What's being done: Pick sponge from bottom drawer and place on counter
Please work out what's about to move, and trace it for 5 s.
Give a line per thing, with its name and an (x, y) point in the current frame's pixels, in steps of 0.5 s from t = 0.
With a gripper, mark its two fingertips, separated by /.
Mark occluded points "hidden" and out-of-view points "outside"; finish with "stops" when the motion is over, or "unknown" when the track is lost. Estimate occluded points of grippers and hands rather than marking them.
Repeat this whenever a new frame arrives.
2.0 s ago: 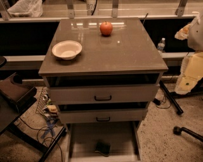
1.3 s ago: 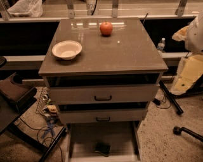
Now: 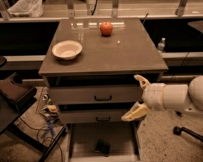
robot gripper: (135, 76)/(122, 119) (136, 73)/(122, 115) (134, 81)/(119, 121) (129, 97)/(114, 134) (122, 111)/(111, 147) (117, 120)/(108, 154) (114, 123)/(106, 156) (107, 126)/(99, 156) (103, 127)/(96, 155) (101, 128)/(94, 155) (99, 129)/(92, 155)

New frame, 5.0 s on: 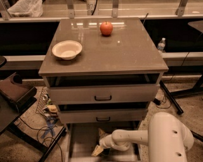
green and yellow sponge: (103, 149) (103, 149) (103, 149) (103, 149) (103, 149) (103, 151) (104, 151) (104, 151) (104, 150) (105, 144) (106, 139)
robot gripper: (99, 129)/(92, 155) (100, 129)/(94, 156) (101, 131)/(97, 157) (102, 133)/(99, 158) (102, 138)/(99, 160) (100, 142)/(98, 158) (100, 142)/(98, 154) (100, 143)/(98, 155) (100, 141)/(98, 153) (101, 136)/(99, 148) (102, 130)/(101, 144)

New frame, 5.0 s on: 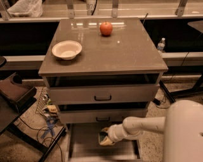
green and yellow sponge: (106, 139) (109, 135) (112, 129) (113, 125) (116, 115) (120, 101) (126, 85) (128, 76) (129, 74) (132, 60) (134, 40)
robot gripper: (102, 130)/(101, 144) (104, 127)/(103, 141) (107, 120)/(105, 135) (108, 115)/(105, 130) (111, 104)/(106, 118) (115, 89)/(109, 104) (121, 72)/(113, 89) (123, 64)/(116, 81) (124, 61)/(116, 78) (126, 48)/(119, 65) (128, 30)/(122, 48)

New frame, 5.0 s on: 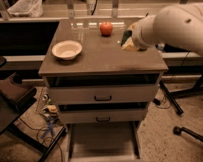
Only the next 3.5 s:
green and yellow sponge: (134, 40) (129, 34) (124, 29) (125, 26) (132, 32) (136, 36) (135, 36) (134, 37)
robot gripper: (128, 30)/(122, 48) (121, 23)/(117, 41) (117, 19)/(113, 36) (118, 17)/(114, 33) (126, 22)/(121, 37) (131, 26)/(126, 40) (130, 26)/(124, 40) (129, 27)/(124, 41)

